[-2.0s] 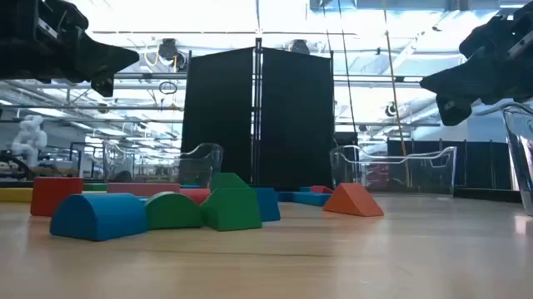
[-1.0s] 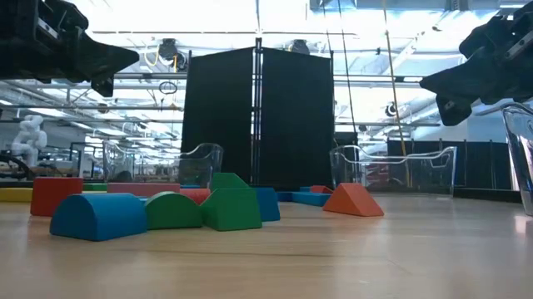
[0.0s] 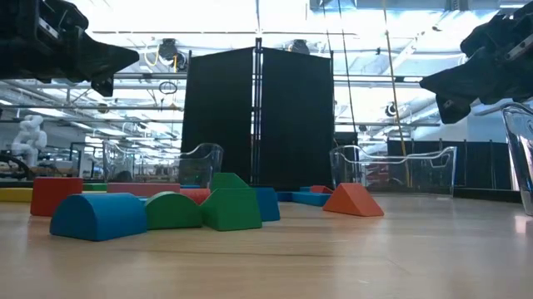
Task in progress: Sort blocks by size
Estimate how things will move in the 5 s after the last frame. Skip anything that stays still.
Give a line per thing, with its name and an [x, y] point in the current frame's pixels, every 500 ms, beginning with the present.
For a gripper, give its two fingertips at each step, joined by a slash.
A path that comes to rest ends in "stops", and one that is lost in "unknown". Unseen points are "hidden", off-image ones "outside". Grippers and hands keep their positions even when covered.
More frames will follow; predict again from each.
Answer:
robot's left gripper: [138, 56]/[138, 56] [138, 56]/[138, 56] [141, 46]/[141, 46] [161, 48]/[161, 48] [173, 44]/[173, 44] [173, 33]/[173, 33] [184, 40]/[184, 39] [194, 71]/[194, 67] [181, 107]/[183, 102] [163, 122]/[166, 118] [148, 155]/[151, 155]
robot's right gripper: [421, 84]/[421, 84] [421, 81]/[421, 81] [411, 44]/[411, 44] [409, 25]/[409, 26] [408, 47]/[408, 52] [399, 42]/[401, 47] [383, 59]/[385, 63] [378, 48]/[381, 52] [370, 41]/[374, 46] [353, 47]/[358, 52] [350, 68]/[353, 74]

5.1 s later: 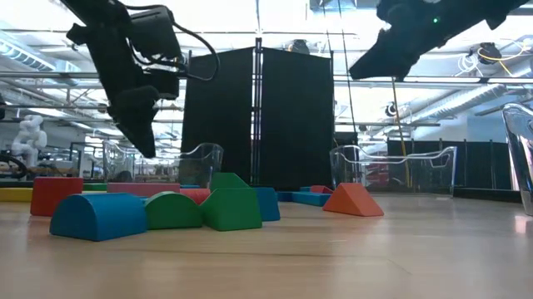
robot's left gripper: [150, 156]/[153, 157] [161, 151]/[160, 154] [161, 164]/[160, 168] [165, 166]/[162, 174] [164, 180]/[159, 189] [163, 186]/[158, 196] [165, 189]/[159, 196] [166, 190]/[159, 196] [164, 192]/[160, 195] [168, 176]/[168, 178] [178, 131]/[183, 133]
robot's right gripper: [348, 75]/[350, 80] [336, 101]/[338, 105] [323, 99]/[327, 104] [327, 105]/[330, 109] [329, 108]/[333, 112] [329, 108]/[333, 112] [331, 110]/[334, 114] stops

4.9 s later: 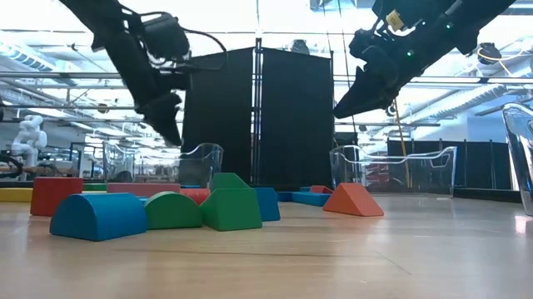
small grey block: [172, 143] [180, 119] [164, 129] [156, 157] [151, 170] [151, 170] [156, 170] [151, 180] stops
robot's left gripper: [174, 140]/[179, 141] [180, 120]/[187, 120] [162, 132]/[172, 133] [154, 160]/[165, 160] [147, 172]/[157, 173] [149, 171]/[159, 172] [155, 171]/[165, 172] [148, 172]/[164, 173] [153, 159]/[168, 160] [160, 123]/[173, 121] [144, 126]/[157, 121]

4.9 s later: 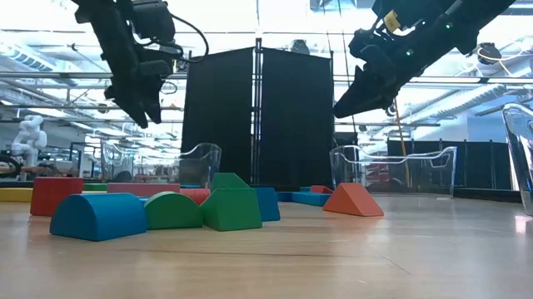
small green block: [95, 189] [95, 189] [95, 189] [95, 189] [95, 189] [95, 189] [95, 189] [97, 185] [112, 165] [151, 131] [165, 123]
robot's left gripper: [145, 126]/[157, 122] [116, 126]/[130, 123] [93, 151]/[111, 151] [94, 170]/[114, 169] [92, 184]/[111, 188] [94, 191]/[111, 195] [96, 192]/[106, 194] [98, 191]/[107, 193] [120, 166]/[126, 168] [156, 134]/[162, 135] [167, 124]/[174, 125]
robot's right gripper: [332, 112]/[336, 116] [333, 113]/[336, 117] [333, 113]/[337, 118] [332, 112]/[336, 116] [333, 113]/[337, 117] [333, 113]/[337, 117] [333, 113]/[337, 117] [333, 113]/[337, 117] [336, 116]/[339, 120] [340, 140]/[340, 140] [331, 131]/[331, 131]

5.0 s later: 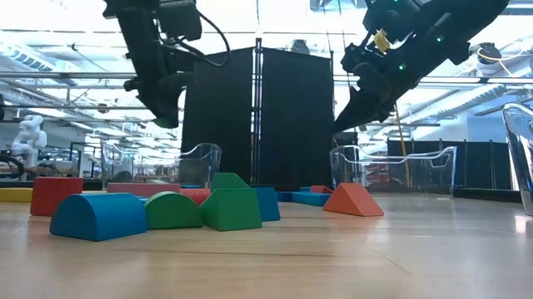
small green block: [165, 123] [168, 123] [177, 126] [178, 145] [185, 169] [187, 170] [186, 184] stops
robot's left gripper: [167, 124]/[174, 125] [169, 123]/[177, 125] [176, 126]/[184, 127] [178, 145]/[185, 147] [179, 163]/[186, 166] [178, 164]/[188, 167] [181, 148]/[194, 152] [203, 101]/[212, 96] [224, 82]/[227, 72] [220, 98]/[224, 89] [221, 99]/[224, 89]
robot's right gripper: [331, 131]/[331, 131] [330, 130]/[330, 130] [330, 130]/[330, 130] [330, 130]/[330, 130] [332, 132]/[332, 132] [336, 136]/[336, 136] [334, 135]/[335, 135] [314, 151]/[320, 152] [309, 181]/[321, 181] [311, 189]/[321, 188] [311, 199]/[317, 198]

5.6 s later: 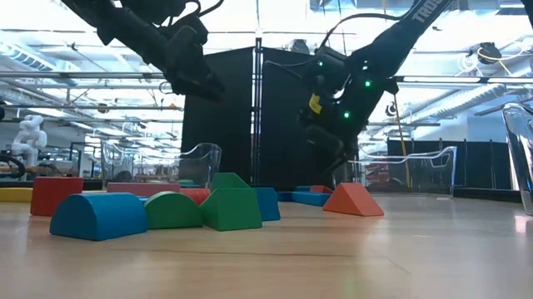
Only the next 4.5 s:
robot's left gripper: [220, 99]/[224, 90] [221, 99]/[225, 89] [221, 99]/[225, 89] [221, 99]/[225, 89] [218, 101]/[223, 92] [202, 100]/[209, 93] [206, 125]/[205, 120] [206, 153]/[198, 147] [198, 171]/[163, 180] [212, 157]/[169, 174]
robot's right gripper: [305, 183]/[314, 182] [299, 191]/[311, 189] [302, 190]/[309, 189] [307, 193]/[310, 193] [278, 155]/[280, 156] [275, 167]/[278, 167] [317, 185]/[318, 184] [333, 174]/[333, 173] [339, 149]/[341, 151] [341, 148]/[342, 150]

